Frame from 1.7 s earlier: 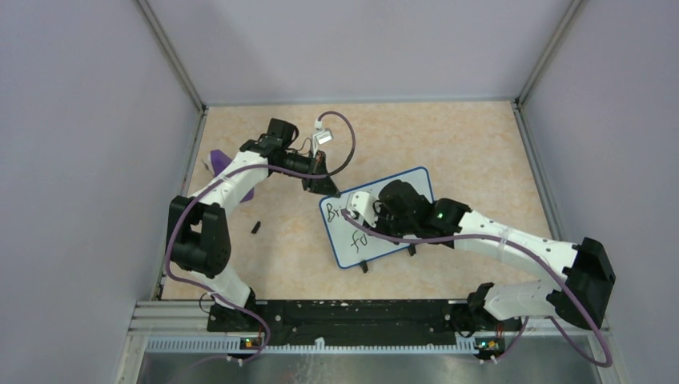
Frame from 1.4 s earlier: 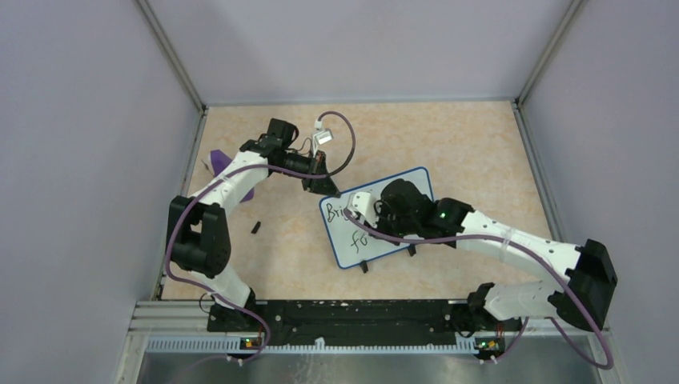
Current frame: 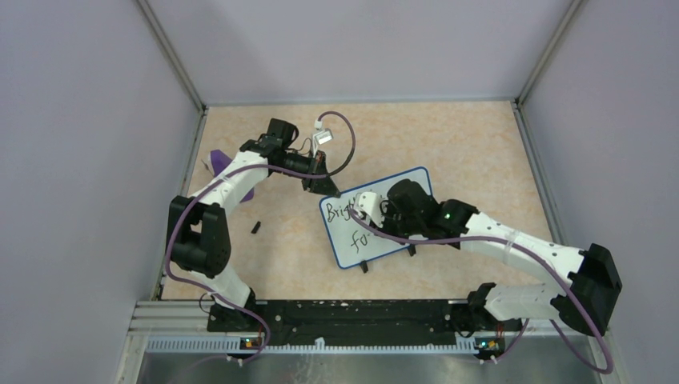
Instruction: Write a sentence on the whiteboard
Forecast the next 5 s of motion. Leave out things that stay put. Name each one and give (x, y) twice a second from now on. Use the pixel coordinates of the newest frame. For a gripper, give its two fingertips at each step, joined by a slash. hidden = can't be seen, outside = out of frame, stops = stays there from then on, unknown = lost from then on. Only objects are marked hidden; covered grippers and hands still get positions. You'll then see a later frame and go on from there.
white marker pen: hidden hidden hidden hidden (389, 230) (395, 232) (401, 233) (406, 236) (405, 231) (403, 227) (398, 227)
robot's right gripper: (381, 232)/(382, 230) (385, 240)/(385, 237) (384, 240)/(385, 238) (386, 237)/(386, 234) (383, 231)/(384, 229) (388, 227)/(389, 225) (391, 235)/(392, 232) (399, 238)/(400, 235) (400, 229)/(401, 227) (399, 226)/(400, 224) (394, 229)/(395, 226)

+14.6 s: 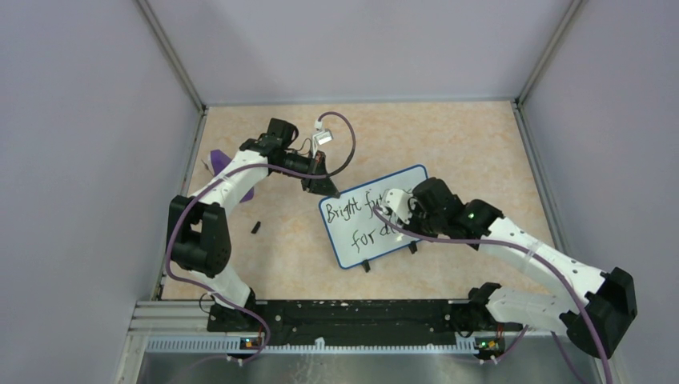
white marker pen: (408, 228) (406, 212) (403, 200) (394, 192) (389, 188) (389, 188) (385, 185) (378, 185) (376, 196) (372, 199) (370, 204)
black marker cap: (256, 227) (256, 227) (256, 227) (256, 227) (256, 227) (256, 227) (266, 179) (323, 182) (339, 206) (340, 205) (345, 208)
robot's left gripper: (339, 195)/(339, 195) (333, 189)/(339, 197) (259, 154)/(276, 164) (236, 226)/(252, 233) (245, 227)/(257, 235) (253, 228)/(255, 230) (263, 188)/(263, 188) (323, 191)/(323, 191) (333, 208)/(333, 208) stops
robot's right gripper: (415, 227)/(416, 225) (403, 211)/(404, 208) (397, 198)/(398, 196) (388, 188)/(389, 186) (389, 185)/(390, 184) (389, 185)/(391, 183) (385, 183)/(386, 181) (378, 187)/(378, 185) (377, 194)/(377, 193) (375, 198)/(375, 197) (373, 202)/(374, 200)

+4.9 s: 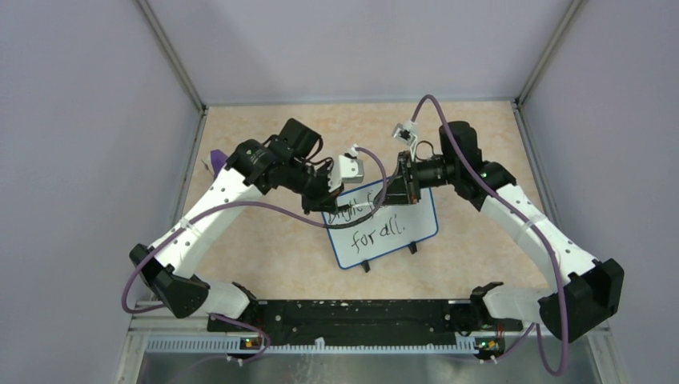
white marker pen: (370, 204) (369, 205) (371, 205) (371, 205) (371, 206) (373, 199) (374, 191) (368, 178) (361, 165) (301, 177) (284, 209)
black marker cap: (345, 208) (345, 210) (351, 209) (354, 208) (356, 209) (357, 201) (359, 192) (352, 183) (345, 173) (288, 189) (272, 222)
robot's left gripper: (337, 211)/(337, 211) (339, 213)/(339, 213) (345, 212)/(345, 212) (350, 211)/(350, 211) (353, 212)/(353, 212) (360, 178)/(364, 195) (352, 171)/(356, 190) (367, 199)/(368, 208) (350, 181)/(350, 181) (285, 180)/(285, 180) (277, 223)/(278, 223)
robot's right gripper: (373, 201)/(374, 200) (373, 203)/(373, 202) (371, 203)/(371, 202) (370, 204)/(371, 202) (370, 205)/(371, 204) (375, 197)/(376, 195) (378, 187)/(379, 186) (373, 201)/(373, 200) (382, 180)/(388, 170) (428, 156)/(441, 151) (435, 170)/(449, 165)

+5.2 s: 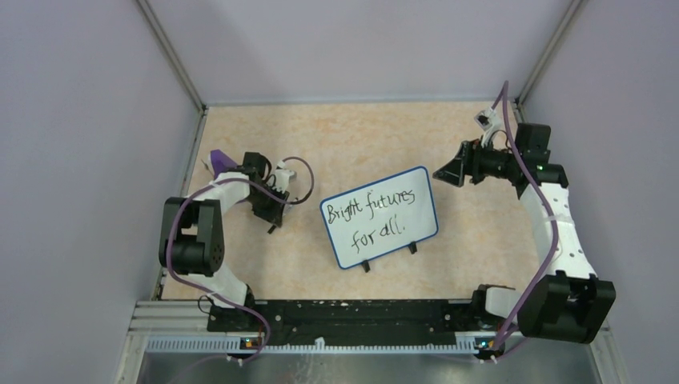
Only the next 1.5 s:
robot's left gripper: (275, 223)/(280, 225) (272, 221)/(285, 227) (268, 149)/(291, 161) (233, 123)/(262, 128)
robot's right gripper: (435, 174)/(449, 168) (435, 175)/(451, 169) (444, 158)/(463, 149) (477, 138)/(499, 135)

